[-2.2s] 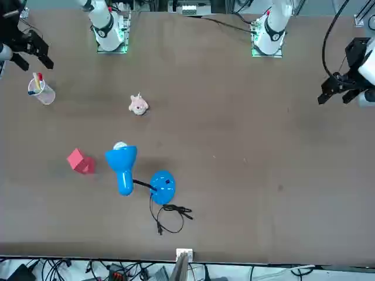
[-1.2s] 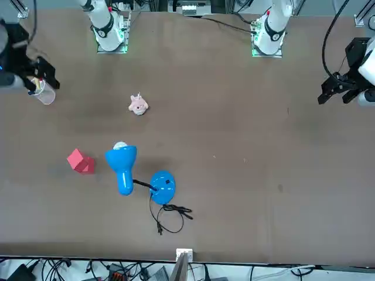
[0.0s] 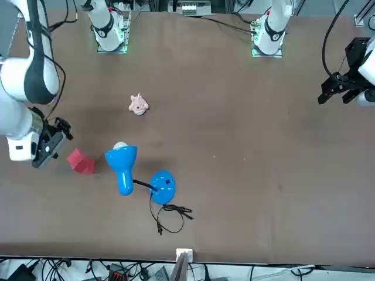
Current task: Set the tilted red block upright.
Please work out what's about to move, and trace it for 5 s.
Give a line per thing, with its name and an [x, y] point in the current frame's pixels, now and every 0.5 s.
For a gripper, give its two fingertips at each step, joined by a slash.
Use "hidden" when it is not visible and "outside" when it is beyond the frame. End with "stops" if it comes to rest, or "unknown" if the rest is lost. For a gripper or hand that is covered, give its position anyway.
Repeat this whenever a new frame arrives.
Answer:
left gripper: [71, 138]/[56, 157] [76, 147]/[62, 165] [78, 151]/[64, 168] [80, 153]/[65, 170] [81, 152]/[67, 169] [83, 152]/[69, 169] [84, 153]/[71, 169] [85, 154]/[71, 168] [84, 155]/[69, 165] [83, 156]/[66, 161] [83, 157]/[65, 159]

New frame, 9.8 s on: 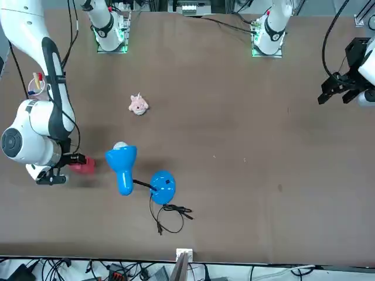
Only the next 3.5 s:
left gripper: [86, 163]/[69, 163] [86, 163]/[69, 163] [87, 163]/[69, 163] [87, 163]/[69, 164] [84, 166]/[66, 167] [74, 162]/[54, 164] [61, 143]/[39, 146] [56, 130]/[33, 133]

